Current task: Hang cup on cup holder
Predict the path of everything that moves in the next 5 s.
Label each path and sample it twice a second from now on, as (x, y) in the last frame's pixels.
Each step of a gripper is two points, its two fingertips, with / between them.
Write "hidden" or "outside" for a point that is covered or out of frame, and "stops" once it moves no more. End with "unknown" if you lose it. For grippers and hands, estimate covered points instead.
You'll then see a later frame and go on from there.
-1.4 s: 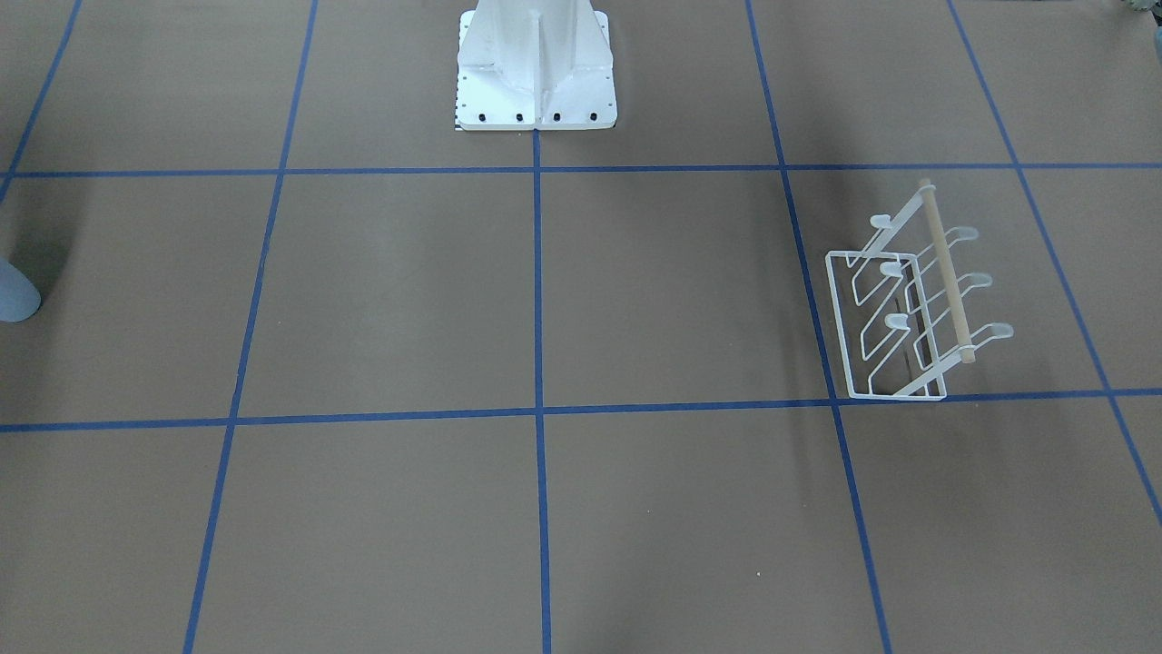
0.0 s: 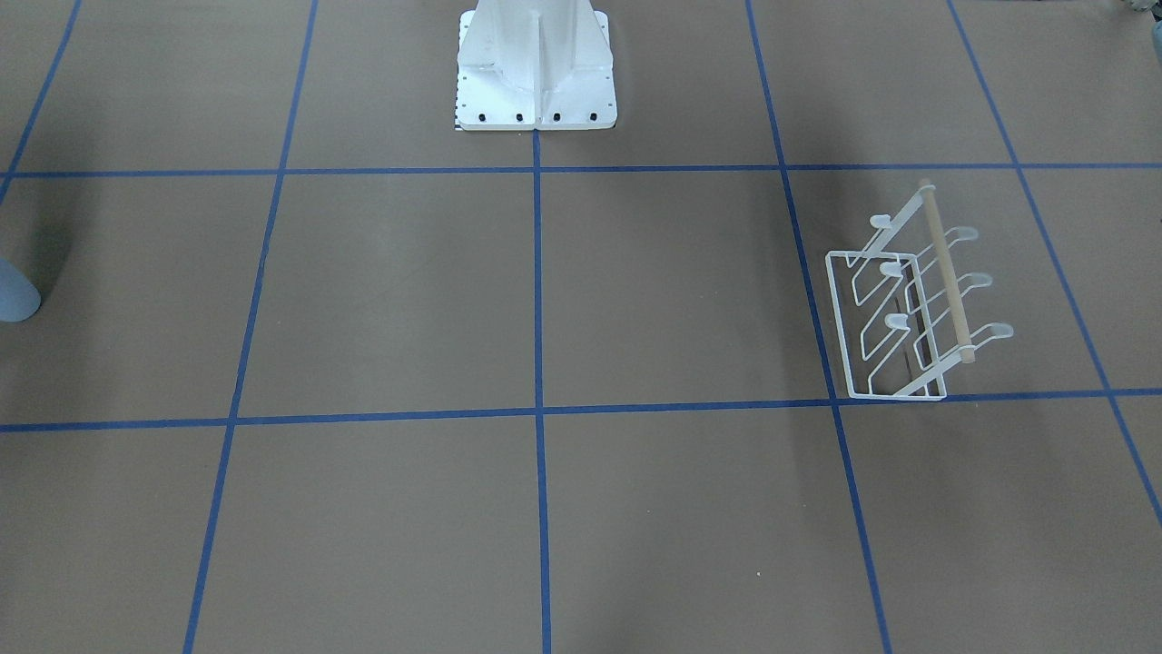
light blue cup: (5, 287) (5, 287) (5, 287) (5, 287) (5, 287) (8, 284) (22, 265) (61, 237) (130, 195) (199, 154) hidden
robot's left gripper: outside outside outside outside outside outside outside outside outside/(1145, 279) (1077, 301)/(1026, 286) (943, 263)/(916, 233)
robot's right gripper: outside outside outside outside outside outside outside (8, 242)/(5, 244) (78, 233)/(76, 235) (181, 170)/(178, 172) (252, 80)/(250, 84)

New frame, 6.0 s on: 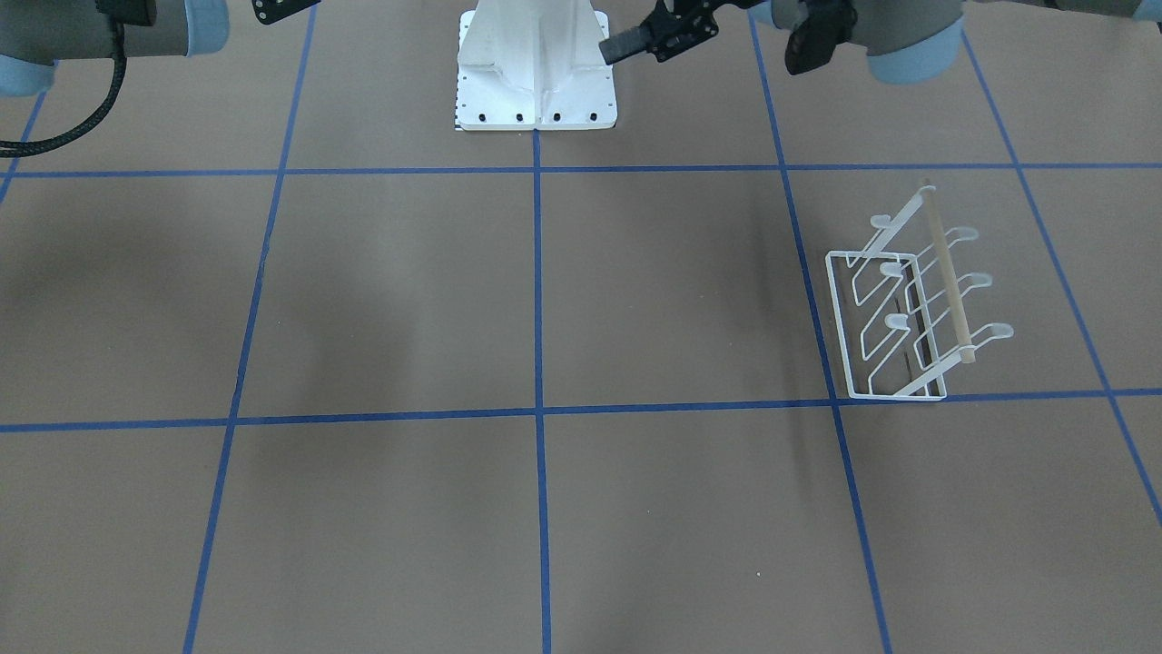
robot's left gripper: (597, 56)/outside outside outside outside outside outside outside outside outside outside outside
robot's right gripper: outside outside outside outside outside outside outside outside outside outside/(349, 11) outside/(275, 76)

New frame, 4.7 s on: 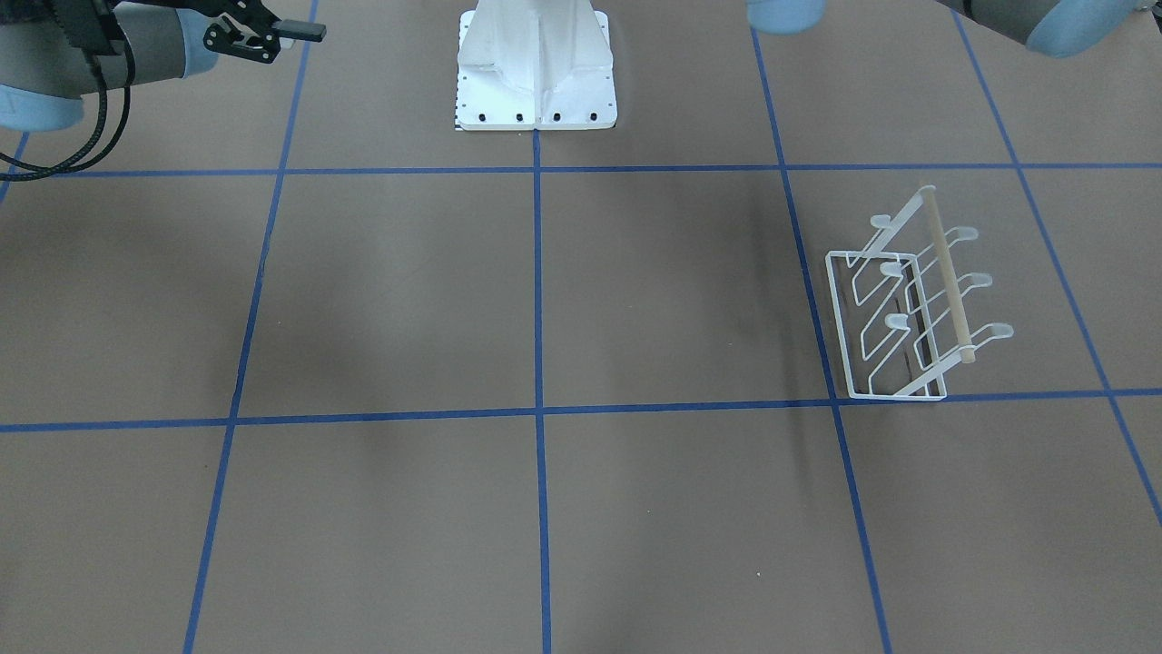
light blue cup: hidden hidden (536, 39) (670, 85) (804, 132) (887, 179) (901, 227) (908, 286) (914, 329) stops
robot's left gripper: outside outside (587, 83)/(558, 34) (712, 116)/(666, 82) (866, 129)/(803, 116) (947, 151)/(879, 150) (944, 211)/(879, 213) (953, 286)/(890, 290) (955, 320)/(894, 324) stops
robot's right gripper: outside/(321, 29) (203, 49)/(212, 143) (108, 250)/(63, 317) outside outside outside outside outside outside stops

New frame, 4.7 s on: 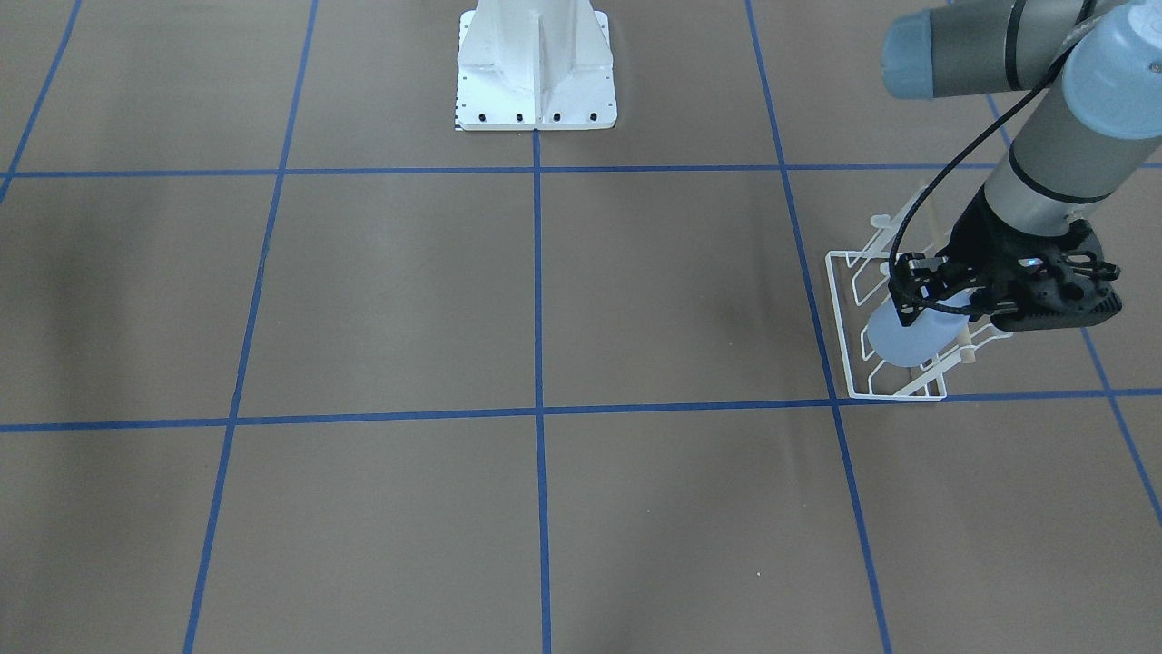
light blue cup: (915, 327) (902, 334) (890, 341) (879, 347) stops
robot's left gripper: (956, 320)/(897, 323) (946, 319)/(889, 321) (940, 341)/(885, 341) (969, 330)/(894, 327) (1115, 325)/(1031, 316) outside outside outside stops

